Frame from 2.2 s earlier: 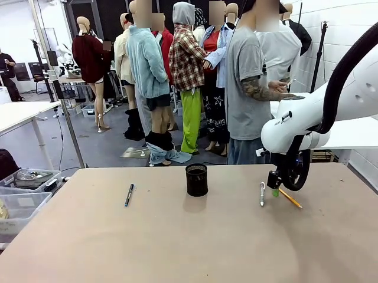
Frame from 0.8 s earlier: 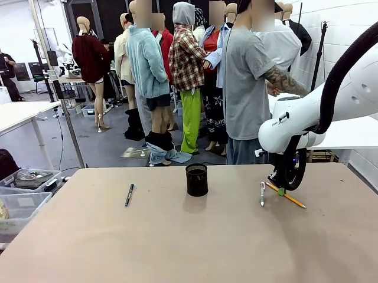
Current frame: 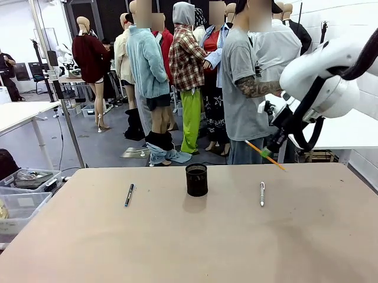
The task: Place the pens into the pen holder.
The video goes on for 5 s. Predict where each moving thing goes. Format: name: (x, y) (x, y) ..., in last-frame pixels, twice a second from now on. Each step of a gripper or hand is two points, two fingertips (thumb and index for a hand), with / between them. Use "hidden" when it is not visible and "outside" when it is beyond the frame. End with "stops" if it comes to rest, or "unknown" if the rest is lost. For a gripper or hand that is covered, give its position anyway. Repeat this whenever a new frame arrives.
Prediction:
orange pencil: (265, 156) (227, 135) (203, 133) (190, 140) (189, 150) (190, 163) (192, 173) stops
hand on the left: (295, 93)/(302, 98) outside outside (297, 101)/(304, 102) outside outside (301, 101)/(305, 104) outside outside outside (283, 84)/(288, 88)
robot's right gripper: (263, 155)/(262, 155) (225, 134)/(225, 136) (202, 131)/(203, 132) (189, 138)/(189, 139) (186, 153)/(186, 153) (191, 154)/(195, 158) (229, 141)/(231, 147) (260, 147)/(257, 153) (265, 157)/(256, 160) (270, 171)/(256, 175) (271, 184)/(256, 187)

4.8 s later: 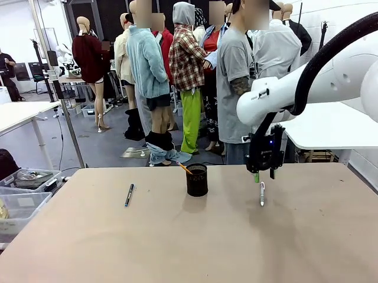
white and grey pen: (262, 194) (262, 194) (263, 194) (264, 194) (260, 191) (244, 159) (224, 146) (231, 149) (242, 147) (287, 142) (370, 149)
orange pencil: hidden hidden (253, 93) (214, 96) (198, 94) (181, 99) (160, 106) (162, 110) (174, 121) (194, 147) (197, 162)
black pen: hidden hidden hidden (208, 101) (200, 99) (184, 104) (165, 111) (167, 116) (180, 128) (197, 157) (198, 177)
hand on the left: outside (278, 86)/(281, 90) (255, 91)/(257, 96) (222, 95)/(220, 100) (205, 94)/(203, 100) (187, 98)/(189, 106) (167, 105)/(165, 111) (168, 109)/(164, 115) (180, 120)/(177, 128) (200, 150)/(200, 162) (203, 155)/(201, 167)
hand on the right: outside outside outside outside outside (255, 163)/(260, 168) (234, 162)/(239, 166) (231, 162)/(235, 167) (234, 162)/(238, 166) (243, 162)/(246, 166) (249, 162)/(252, 165)
robot's right gripper: (271, 178)/(256, 181) (270, 187)/(255, 189) (271, 191)/(257, 193) (263, 192)/(258, 193) (260, 191)/(257, 191) (243, 156)/(242, 157) (220, 143)/(220, 144) (228, 148)/(229, 149) (238, 141)/(239, 143) (289, 139)/(290, 140) (366, 146)/(366, 148)

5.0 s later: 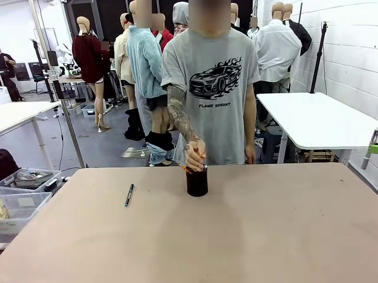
white and grey pen: (370, 149) (308, 138) (263, 130) (225, 128) (209, 134) (204, 143) (198, 152) (196, 165) (196, 174) stops
orange pencil: (197, 162) (197, 158) (198, 170) (198, 175) stops
hand on the left: (203, 155)/(201, 167) (200, 145)/(196, 157) (179, 159)/(174, 167) outside outside outside (161, 165)/(158, 169) (165, 165)/(162, 171) outside outside outside
hand on the right: (249, 162)/(252, 165) (249, 162)/(252, 165) (242, 163)/(246, 167) (234, 164)/(238, 169) (231, 165)/(235, 169) (231, 164)/(236, 169) (232, 164)/(237, 168) (235, 163)/(239, 168) (238, 164)/(242, 168) stops
robot's right gripper: (366, 146)/(366, 148) (311, 135)/(310, 137) (254, 127)/(253, 129) (222, 124)/(222, 126) (201, 131)/(201, 132) (192, 144)/(193, 145) (193, 150)/(194, 151) (194, 152)/(194, 154) (197, 146)/(200, 151) (250, 135)/(248, 141) (307, 143)/(297, 147)

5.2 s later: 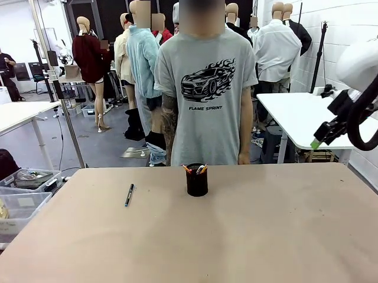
robot's left gripper: outside outside outside (86, 149)/(61, 143) (87, 154)/(62, 148) (119, 180)/(98, 175) (135, 189)/(116, 185) (135, 190)/(115, 187) (136, 193)/(117, 191) (138, 194)/(119, 192) (135, 195)/(123, 193)
robot's right gripper: (326, 144)/(313, 147) (348, 149)/(331, 151) stops

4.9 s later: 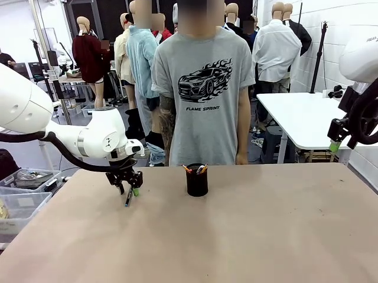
blue and black pen: (129, 195) (132, 194) (135, 193) (145, 179) (158, 162) (171, 145) (183, 137) (191, 142) (196, 147) (197, 154) (198, 162)
robot's left gripper: (137, 195)/(122, 193) (131, 194)/(126, 193) (133, 194)/(131, 194) (151, 171)/(149, 170) (167, 142)/(166, 142) (174, 141)/(172, 140) (183, 130)/(182, 130) (194, 138)/(194, 138) (198, 144)/(197, 144) (201, 151)/(200, 151) (198, 151)/(198, 151)

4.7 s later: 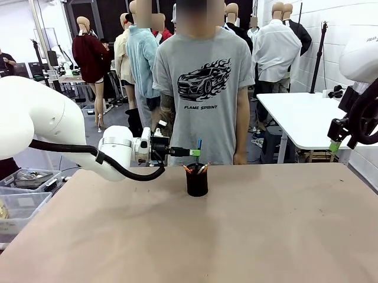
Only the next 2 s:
blue and black pen: (198, 156) (197, 167) (197, 173) stops
robot's left gripper: (200, 153)/(200, 153) (195, 149)/(194, 148) (157, 138)/(154, 139) (88, 159)/(79, 158) (40, 174)/(16, 173)

